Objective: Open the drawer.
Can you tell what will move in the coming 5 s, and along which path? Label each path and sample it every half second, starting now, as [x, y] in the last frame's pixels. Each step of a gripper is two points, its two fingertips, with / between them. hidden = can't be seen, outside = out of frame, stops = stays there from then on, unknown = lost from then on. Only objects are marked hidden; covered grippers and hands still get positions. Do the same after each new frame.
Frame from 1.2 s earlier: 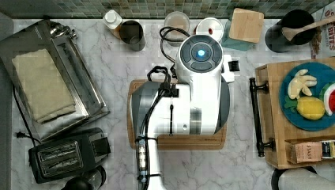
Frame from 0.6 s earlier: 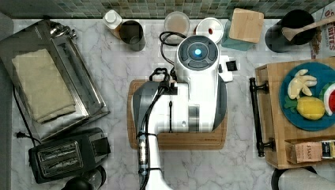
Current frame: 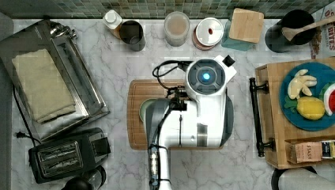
wooden drawer with black handle: [296, 115] [296, 115] [296, 115] [296, 115] [296, 115] [296, 115] [296, 115] [296, 115] [293, 116] [280, 117] [262, 118]
gripper: [215, 95]/[189, 93] [244, 104]/[218, 106] [270, 111]/[244, 110] [270, 110]/[245, 110] [270, 107]/[245, 109] [268, 111]/[245, 112] [262, 113]/[240, 115] [261, 118]/[240, 121] [257, 125]/[236, 124] [245, 123]/[224, 122] [225, 124]/[204, 124]

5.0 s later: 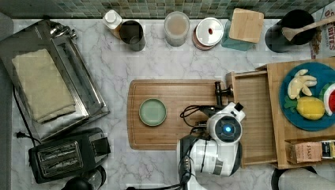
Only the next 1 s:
wooden drawer with black handle: [262, 118] [242, 119] [241, 120]
gripper: [225, 124]/[204, 124] [203, 125]/[182, 126] [203, 124]/[183, 125]

